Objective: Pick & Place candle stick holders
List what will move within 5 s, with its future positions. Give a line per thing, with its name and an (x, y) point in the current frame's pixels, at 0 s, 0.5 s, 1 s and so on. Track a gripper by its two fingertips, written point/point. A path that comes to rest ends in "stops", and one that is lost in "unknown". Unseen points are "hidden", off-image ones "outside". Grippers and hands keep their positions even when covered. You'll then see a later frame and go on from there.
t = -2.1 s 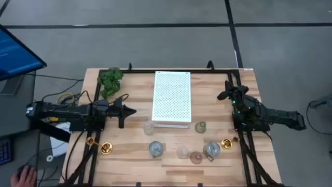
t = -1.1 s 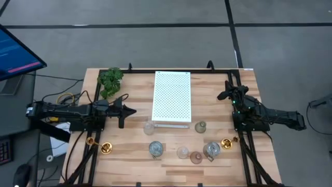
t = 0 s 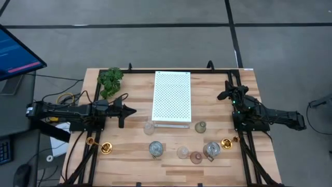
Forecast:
left gripper: (136, 111)/(136, 110) (136, 105)/(136, 104) (134, 98)/(134, 97) (136, 97)/(135, 96) (137, 100)/(137, 99) (131, 103)/(131, 102) (122, 108)/(123, 107) (103, 121)/(105, 120) (100, 124)/(102, 123) (124, 127)/(126, 126) (120, 130)/(124, 130)
right gripper: (225, 82)/(226, 81) (223, 82)/(224, 81) (223, 78)/(225, 76) (225, 75)/(229, 69) (226, 75)/(232, 65) (229, 76)/(233, 65) (231, 77)/(234, 65) stops

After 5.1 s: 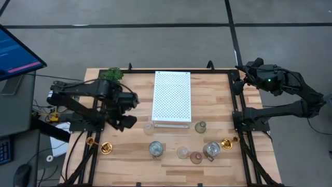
tall gold candlestick holder: (100, 145) (100, 145) (100, 145) (100, 145) (100, 145) (100, 145) (100, 146) (102, 147) (107, 145) (128, 129) (146, 110)
left gripper: (118, 130)/(123, 131) (109, 135)/(115, 138) (102, 139)/(109, 143) (99, 141)/(106, 145) (98, 142)/(103, 145) (97, 143)/(101, 145) (96, 144)/(99, 145) (98, 145)/(100, 146) (103, 146)/(105, 146) (124, 131)/(126, 131) (143, 113)/(145, 112)
right gripper: (232, 78)/(235, 66) (232, 78)/(235, 66) (232, 78)/(235, 66) (232, 78)/(235, 66) (232, 78)/(235, 66) (232, 78)/(235, 66) (232, 78)/(235, 66) (231, 77)/(233, 65) (211, 76)/(214, 64) (185, 85)/(186, 73) (172, 94)/(170, 83)

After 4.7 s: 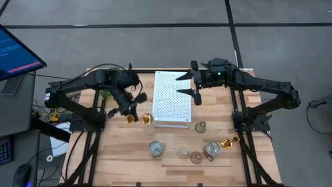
tall gold candlestick holder: (140, 119) (151, 104) (158, 93) (159, 91) (159, 92) (160, 92) (162, 85) (162, 70) (162, 58) (160, 60) (162, 61)
left gripper: (136, 122)/(137, 121) (148, 107)/(149, 105) (156, 96)/(157, 95) (156, 94)/(158, 92) (156, 94)/(158, 92) (157, 92)/(160, 89) (153, 83)/(156, 78) (140, 64)/(142, 61) (130, 49)/(130, 48) stops
right gripper: (176, 91)/(175, 79) (169, 96)/(167, 85) (162, 98)/(160, 88) (159, 97)/(158, 87) (158, 96)/(157, 90) (159, 92)/(159, 91) (160, 85)/(160, 84) (160, 70)/(160, 69) (160, 58)/(160, 57) (158, 60)/(158, 58) (160, 62)/(160, 60)

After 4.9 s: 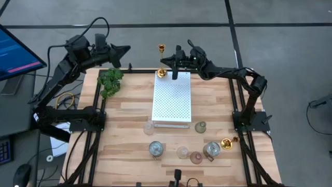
left gripper: (131, 48)/(130, 46) (130, 46)/(130, 45) (130, 44)/(130, 43) (131, 43)/(130, 42) (132, 43)/(131, 41) (132, 43)/(132, 42) (132, 45)/(131, 44) (125, 63)/(125, 61) (123, 67)/(123, 66) stops
right gripper: (160, 61)/(160, 60) (161, 62)/(161, 61) (162, 64)/(162, 62) (162, 65)/(162, 63) (162, 67)/(162, 65) (164, 68)/(164, 64) (168, 67)/(169, 59) (200, 78)/(204, 68) (227, 110)/(225, 101) (225, 121)/(220, 114) (226, 122)/(219, 116)

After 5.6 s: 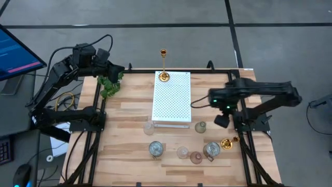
short gold candlestick holder: (230, 142) (230, 142) (230, 142) (230, 142) (230, 142) (230, 142) (230, 142) (231, 143) (231, 138) (226, 125) (216, 109)
right gripper: (233, 119)/(226, 113) (244, 132)/(239, 125) (242, 140)/(237, 133) (239, 144)/(234, 137) (236, 144)/(232, 138) (234, 144)/(231, 139) (233, 142)/(232, 140) (233, 142)/(232, 140) (234, 137)/(233, 135) (228, 124)/(228, 122) (218, 108)/(217, 106)

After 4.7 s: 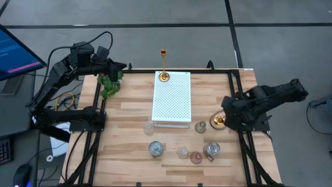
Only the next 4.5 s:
short gold candlestick holder: (223, 118) (212, 101) (202, 82) (188, 75) (182, 74) stops
right gripper: (225, 118)/(224, 116) (214, 100)/(213, 98) (203, 81)/(203, 78) (189, 73)/(189, 71) (183, 73)/(184, 71) (182, 72)/(184, 70) (182, 72)/(183, 70) (182, 72)/(183, 69) (181, 74)/(183, 67) (192, 68)/(196, 59)

